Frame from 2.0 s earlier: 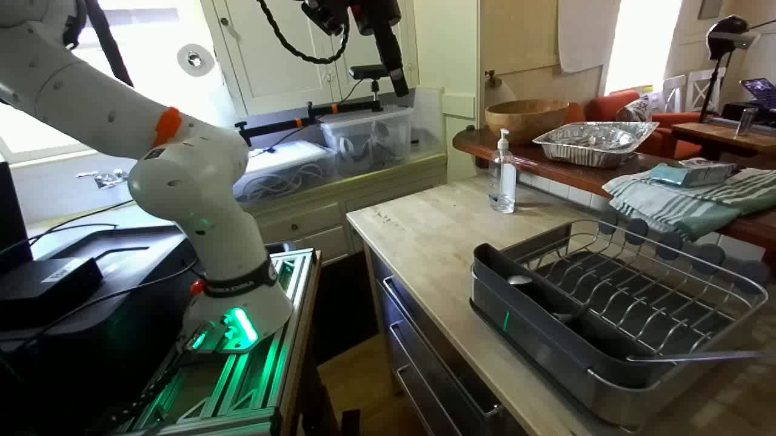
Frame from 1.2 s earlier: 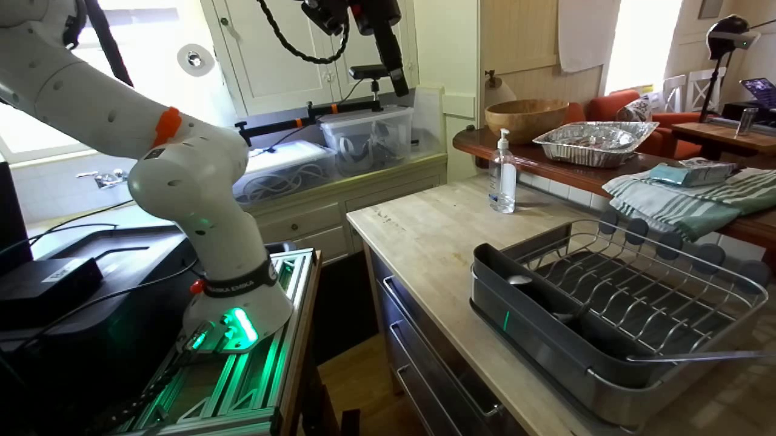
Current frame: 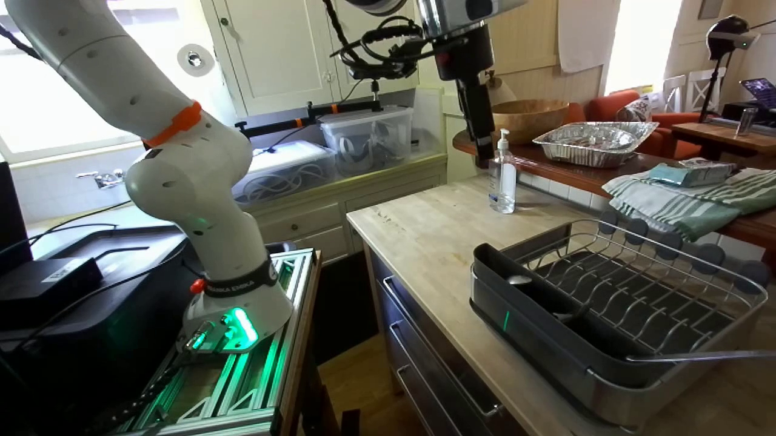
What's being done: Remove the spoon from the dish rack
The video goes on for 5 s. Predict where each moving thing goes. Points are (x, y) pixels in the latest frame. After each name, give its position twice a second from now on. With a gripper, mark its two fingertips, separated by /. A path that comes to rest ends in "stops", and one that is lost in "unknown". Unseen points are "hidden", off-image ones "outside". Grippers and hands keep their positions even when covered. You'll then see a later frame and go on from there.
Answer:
gripper: (487, 158)/(478, 141) (499, 186)/(480, 166) (500, 185)/(480, 165) (508, 204)/(476, 182) (512, 243)/(475, 214) (524, 269)/(485, 233) (537, 285)/(498, 246) (536, 284)/(499, 245) (535, 282)/(500, 243) (532, 280)/(498, 242) (536, 285)/(502, 245)

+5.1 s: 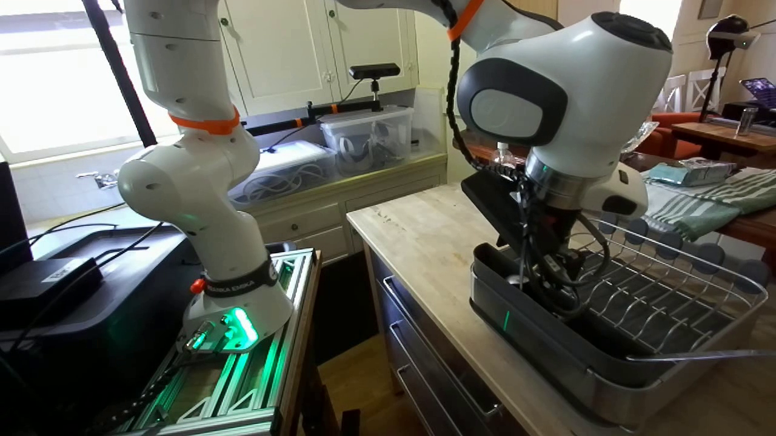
gripper: (536, 289)/(502, 248) (533, 295)/(498, 254) (529, 293)/(495, 252) (518, 290)/(487, 248) (517, 288)/(487, 246) (520, 285)/(488, 244) (516, 283)/(490, 248) (513, 277)/(491, 248) stops

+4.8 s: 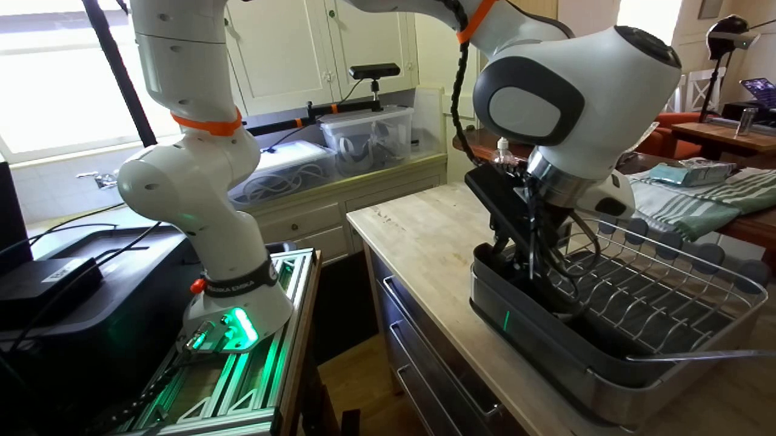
gripper: (507, 272)/(495, 256) (514, 278)/(496, 256) (513, 278)/(499, 259) (514, 273)/(505, 262) (518, 270)/(507, 257) (531, 274)/(502, 240) (530, 268)/(505, 239) (525, 264)/(508, 244) (522, 260)/(510, 246) (518, 252)/(515, 248) (519, 250)/(516, 247)

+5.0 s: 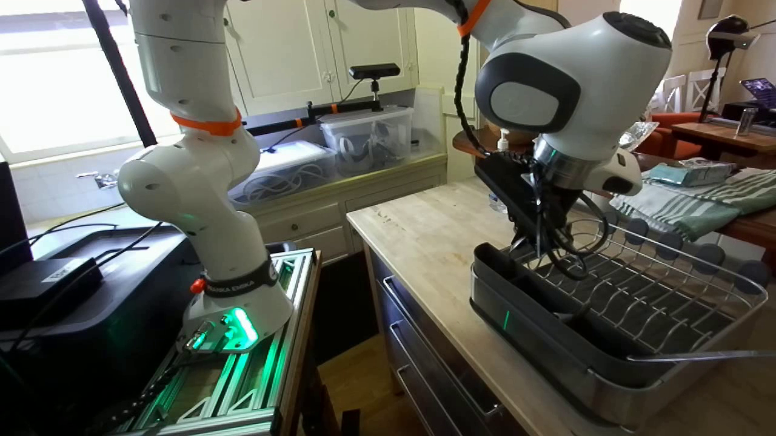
metal spoon: (515, 271) (515, 252) (518, 223) (521, 187) (510, 171) (497, 177) (490, 195) (488, 209) (489, 223) (493, 234) (493, 242)
gripper: (519, 250)/(516, 247) (526, 231)/(522, 228) (531, 203)/(528, 201) (532, 161)/(529, 160) (517, 142)/(514, 141) (500, 153)/(497, 153) (491, 175)/(487, 174) (488, 189)/(485, 188) (495, 202)/(492, 201) (502, 213)/(499, 211) (498, 221)/(496, 220)

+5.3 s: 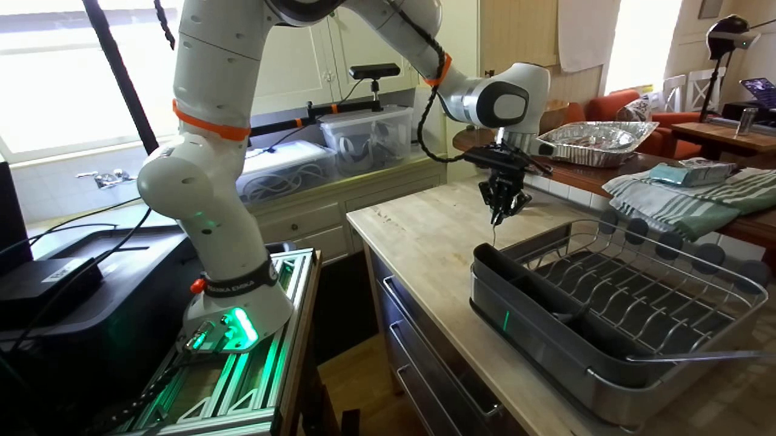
gripper: (499, 226)/(496, 225) (500, 227)/(497, 226) (500, 228)/(497, 227) (499, 232)/(496, 231) (499, 238)/(496, 237) (498, 246)/(495, 245) (497, 253)/(494, 252) (497, 256)/(494, 255) (497, 258)/(494, 257) (496, 264)/(489, 262) (505, 264)/(485, 258)

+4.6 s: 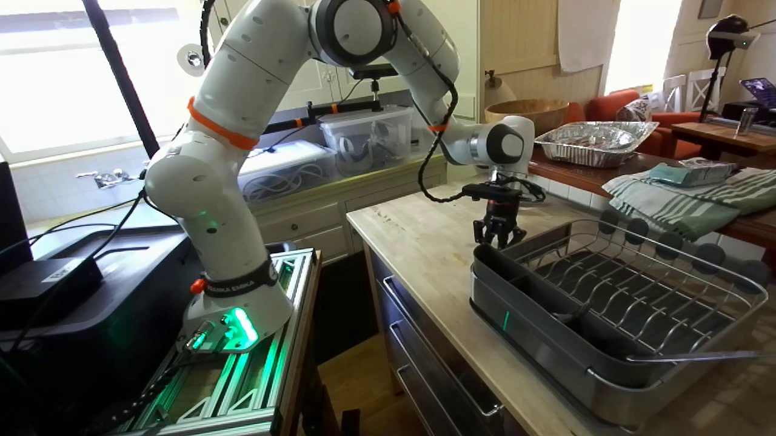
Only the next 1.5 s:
gripper: (498, 265)/(488, 262) (507, 263)/(483, 256) (511, 245)/(481, 237) (517, 212)/(489, 204)

